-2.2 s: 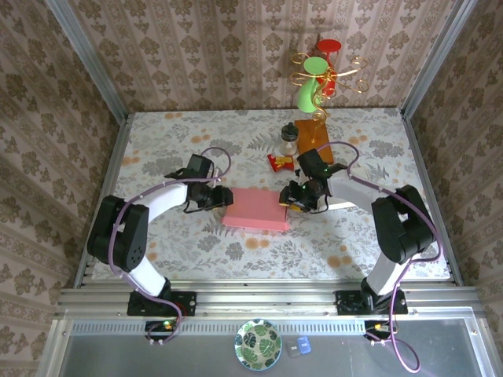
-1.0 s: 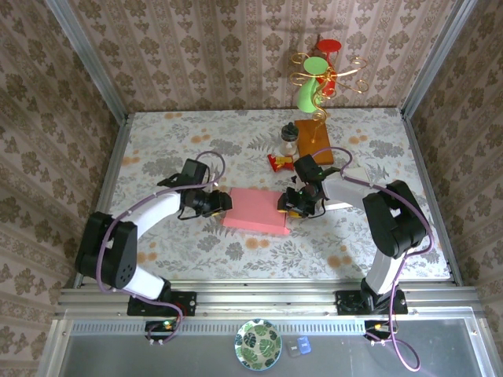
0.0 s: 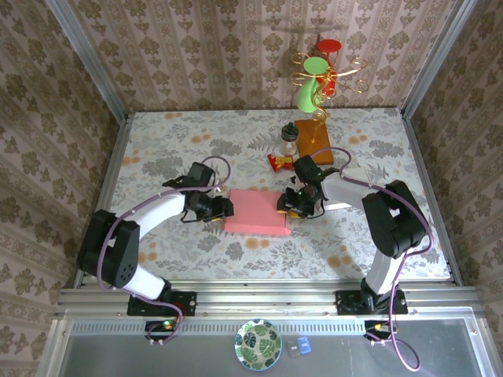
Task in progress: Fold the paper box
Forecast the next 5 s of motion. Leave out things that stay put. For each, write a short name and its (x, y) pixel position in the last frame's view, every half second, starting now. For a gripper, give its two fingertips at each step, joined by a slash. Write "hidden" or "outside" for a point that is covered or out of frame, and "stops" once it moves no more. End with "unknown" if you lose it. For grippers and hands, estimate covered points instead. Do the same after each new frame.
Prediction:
pink paper box: (257, 211) (257, 211) (257, 210) (257, 210) (257, 207) (255, 204) (252, 200) (250, 196) (253, 198) (259, 207) (264, 213)
robot's left gripper: (222, 217)/(232, 214) (221, 216)/(230, 213) (225, 212)/(230, 211) (227, 212)/(230, 211) (227, 211)/(229, 211) (224, 208)/(225, 208) (223, 206)/(223, 206) (218, 206)/(222, 205) (230, 195)/(239, 205) (232, 205)/(238, 227) (239, 208)/(242, 229)
robot's right gripper: (279, 211)/(289, 214) (280, 212)/(286, 214) (279, 211)/(286, 214) (278, 211)/(291, 217) (276, 209)/(289, 216) (268, 201)/(278, 208) (257, 194)/(265, 201) (259, 194)/(263, 199) (267, 194)/(270, 201) (274, 202)/(276, 210) (279, 211)/(280, 220)

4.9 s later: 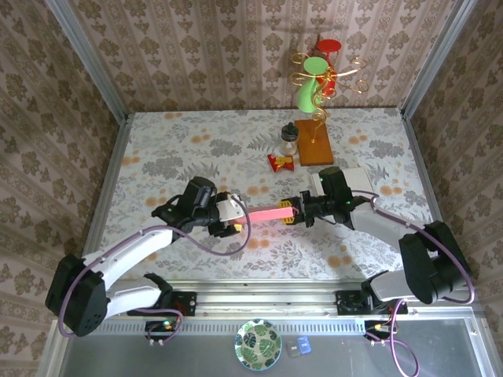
robot's left gripper: (234, 203)/(239, 225) (245, 208)/(247, 224) (251, 211)/(251, 222) (247, 211)/(249, 221) (246, 212)/(249, 221) (249, 210)/(252, 221) (253, 209)/(256, 219) stops
robot's right gripper: (278, 209)/(279, 218) (280, 211)/(281, 220) (292, 203)/(293, 220) (305, 187)/(307, 201) (283, 201)/(288, 212) (282, 202)/(286, 212) (282, 203)/(284, 209) (288, 200)/(296, 208) (306, 188)/(316, 190) (299, 191)/(310, 190) (299, 192)/(304, 191)

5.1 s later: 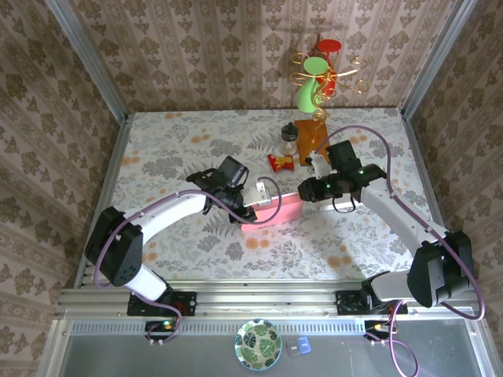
robot's left gripper: (254, 208)/(256, 217) (254, 208)/(256, 217) (255, 208)/(257, 216) (254, 207)/(256, 214) (253, 206)/(255, 214) (247, 195)/(253, 208) (232, 193)/(236, 196) (234, 203)/(239, 205) (233, 203)/(237, 205) stops

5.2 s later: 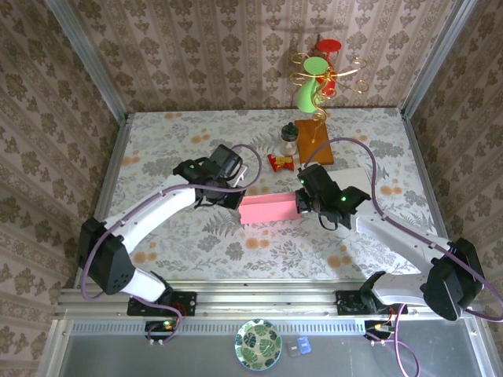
robot's left gripper: (237, 201)/(237, 201) (239, 200)/(240, 201) (240, 202)/(241, 202) (240, 201)/(240, 201) (240, 204)/(240, 204) (241, 204)/(241, 204) (242, 205)/(242, 205) (242, 205)/(243, 205) (242, 205)/(243, 205) (236, 199)/(244, 196) (238, 199)/(244, 193)
robot's right gripper: (303, 194)/(304, 194) (305, 194)/(305, 194) (305, 194)/(306, 194) (304, 194)/(305, 194) (304, 194)/(305, 194) (298, 196)/(309, 196) (307, 192)/(315, 207) (304, 187)/(306, 202) stops

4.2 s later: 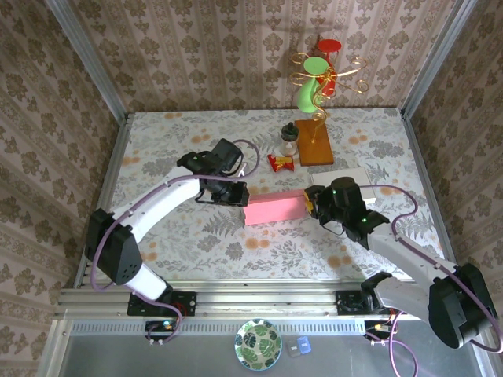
pink paper box: (276, 207) (275, 207) (275, 207) (275, 207) (275, 208) (277, 210) (281, 213) (284, 216) stops
robot's left gripper: (241, 203)/(245, 204) (233, 203)/(240, 198) (239, 199)/(245, 194) (240, 204)/(244, 200) (242, 203)/(243, 202) (244, 205)/(245, 205) (248, 212)/(249, 211) (244, 225)/(246, 225) (240, 225)/(244, 224) (214, 201)/(237, 195) (165, 189)/(193, 180)
robot's right gripper: (305, 192)/(307, 201) (305, 193)/(306, 201) (305, 193)/(306, 200) (305, 193)/(306, 200) (305, 193)/(306, 198) (306, 195)/(309, 210) (306, 200)/(309, 221) (306, 216)/(309, 231) (305, 220)/(314, 238) (317, 194)/(339, 212) (355, 188)/(386, 197)

